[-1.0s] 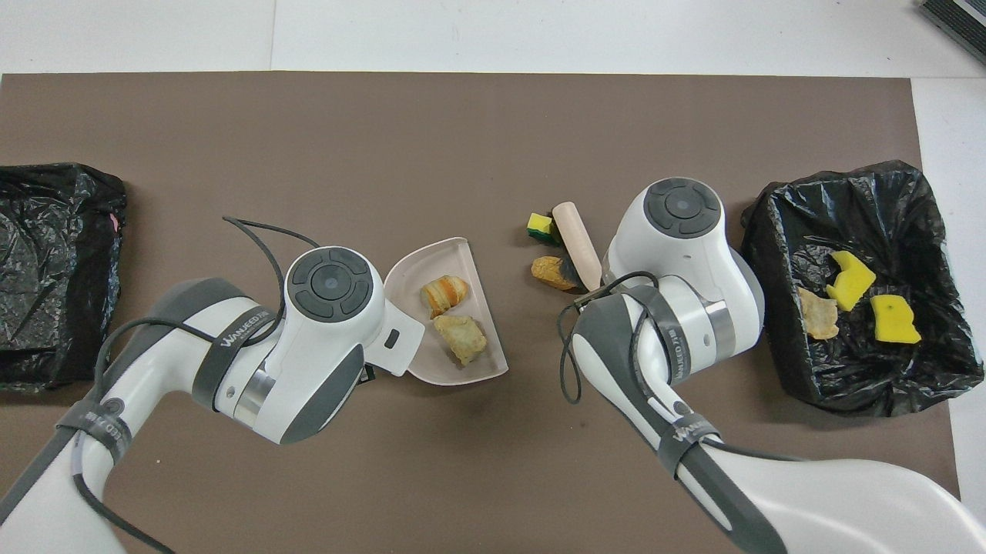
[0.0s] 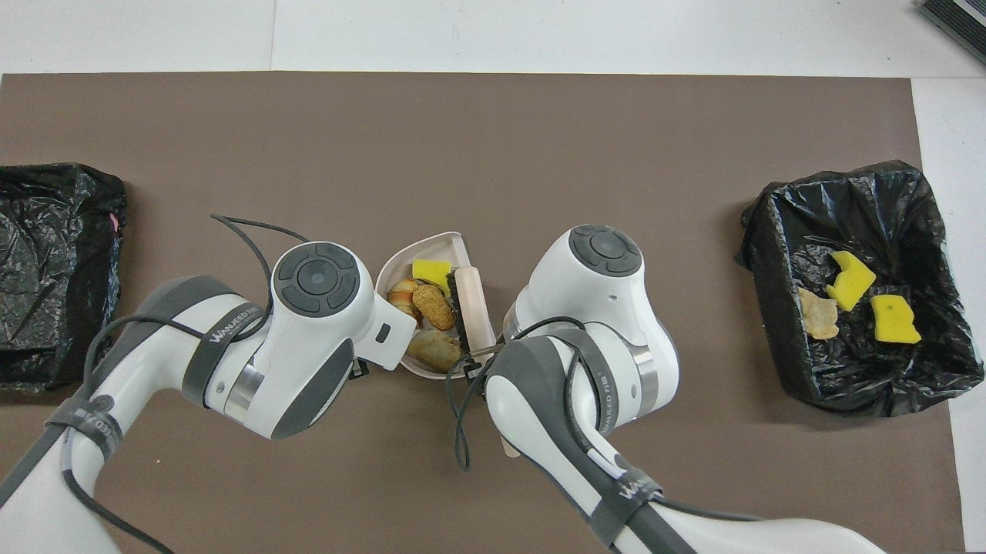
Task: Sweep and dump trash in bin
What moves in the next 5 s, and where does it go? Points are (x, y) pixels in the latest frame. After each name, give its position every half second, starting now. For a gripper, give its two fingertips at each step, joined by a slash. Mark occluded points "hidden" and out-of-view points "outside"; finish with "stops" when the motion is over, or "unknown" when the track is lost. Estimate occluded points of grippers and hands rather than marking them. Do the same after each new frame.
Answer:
beige dustpan: (419, 309) (408, 303) (358, 293) (211, 286) (39, 285) (3, 289) hidden hidden hidden (38, 247) (175, 212)
beige hand brush: (488, 359) (530, 374) (496, 429) (444, 472) stops
yellow-green sponge piece: (431, 274) (428, 251) (385, 238) (242, 227) (53, 220) hidden hidden (3, 228) (2, 229) hidden hidden
brown nugget: (433, 305) (437, 283) (394, 271) (249, 264) (59, 262) hidden (5, 269) (49, 249) (54, 243) (54, 243) hidden
small striped croissant: (404, 299) (393, 293) (346, 283) (225, 272) hidden hidden hidden (2, 276) (0, 277) hidden (0, 277)
pale bread chunk: (434, 349) (425, 339) (376, 330) (226, 328) (48, 333) hidden (0, 322) (7, 331) stops
robot's left gripper: (351, 345)/(345, 327) (335, 334)/(331, 315) (291, 317)/(288, 298) (107, 311)/(106, 289) outside outside outside outside outside outside (102, 277)/(84, 262)
robot's right gripper: (501, 389)/(486, 393) (558, 417)/(540, 421) (506, 480)/(488, 482) (454, 511)/(438, 512) (472, 490)/(426, 494) (520, 433)/(453, 438) (630, 354)/(558, 371) (774, 273)/(703, 301) (889, 251)/(815, 273) (929, 247)/(851, 260) (929, 247)/(848, 257)

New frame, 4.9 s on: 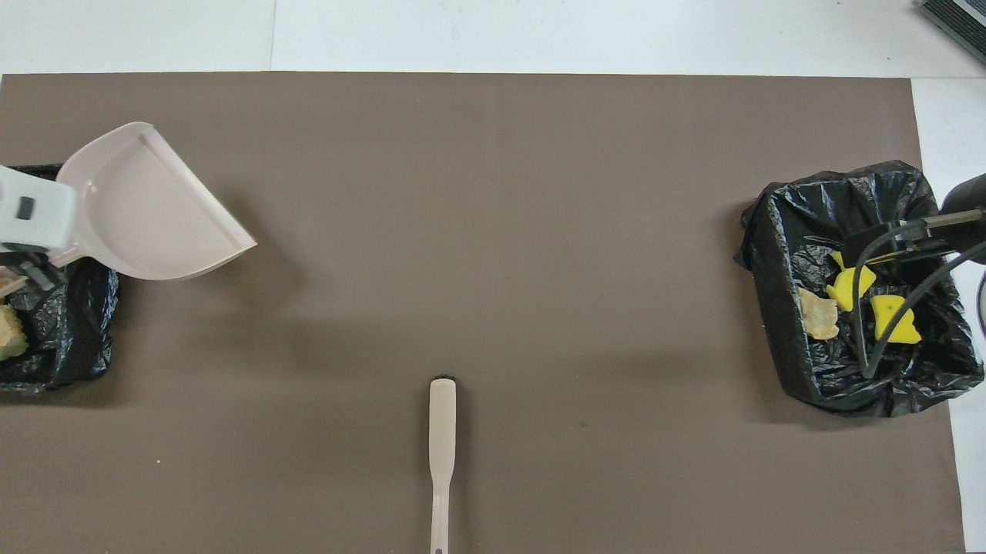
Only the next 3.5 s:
beige dustpan: (136, 212) (292, 211) (399, 243) (453, 261) stops
robot's left gripper: (42, 275)/(25, 257) (273, 280)/(253, 275) (416, 300)/(397, 298) (463, 318)/(444, 317) (469, 313)/(410, 313) (365, 298)/(298, 302) (212, 301)/(140, 298) (47, 292)/outside

